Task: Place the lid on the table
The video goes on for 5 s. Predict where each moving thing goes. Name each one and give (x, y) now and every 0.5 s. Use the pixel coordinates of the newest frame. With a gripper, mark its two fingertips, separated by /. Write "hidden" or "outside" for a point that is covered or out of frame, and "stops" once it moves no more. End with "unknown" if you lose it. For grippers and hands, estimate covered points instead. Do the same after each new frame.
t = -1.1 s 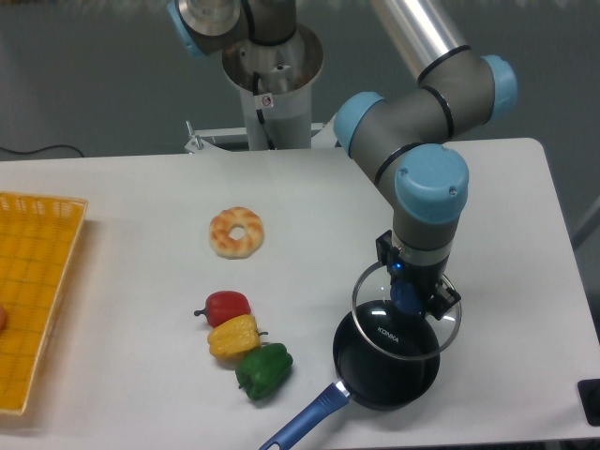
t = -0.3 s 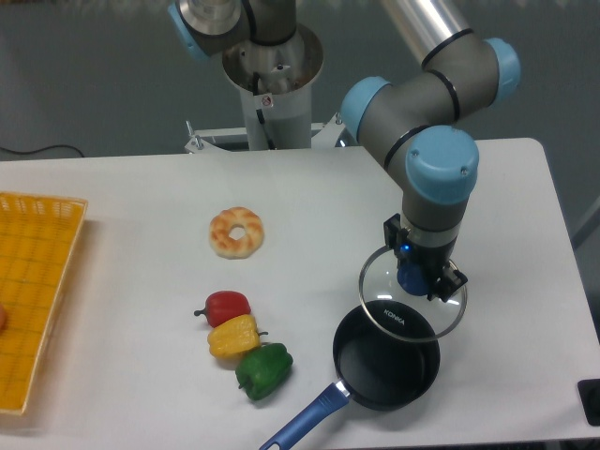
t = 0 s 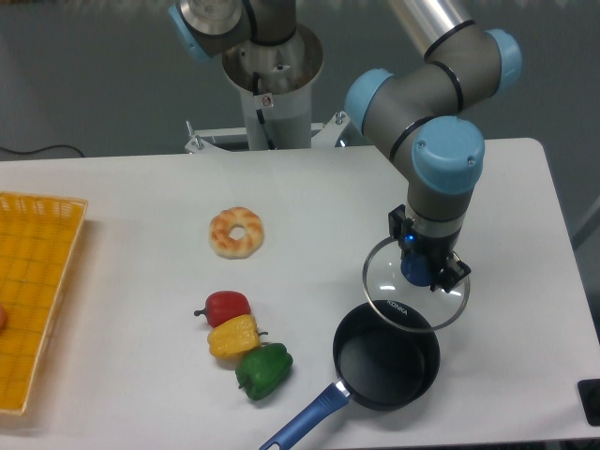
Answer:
glass lid with blue knob: (416, 283) (427, 265) (432, 252) (433, 244) (434, 239) (437, 243) (437, 246) (436, 248) (436, 249) stops
gripper: (431, 283)/(410, 262) (443, 265)/(424, 245) (447, 250)/(429, 230) (446, 244)/(430, 225) (447, 240)/(431, 221) (449, 243)/(434, 225) (449, 249)/(434, 231) (448, 249)/(433, 231) (449, 251)/(435, 233) stops

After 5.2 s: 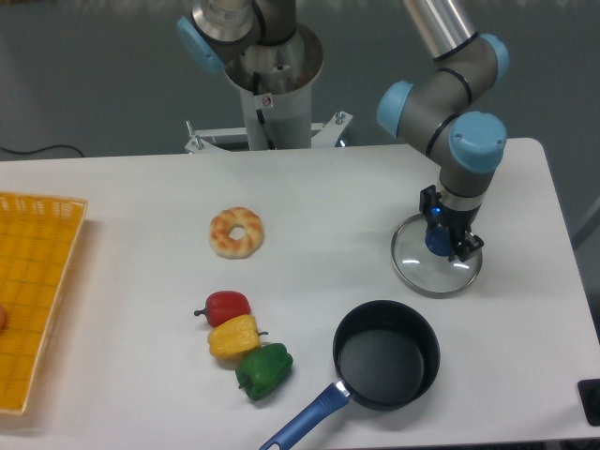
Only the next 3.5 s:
gripper: (449, 255)/(434, 237) (449, 255)/(434, 237) (449, 255)/(433, 236) (450, 256)/(432, 235) (451, 257)/(431, 234) (451, 258)/(431, 233) (454, 259)/(430, 230) (464, 257)/(434, 223)

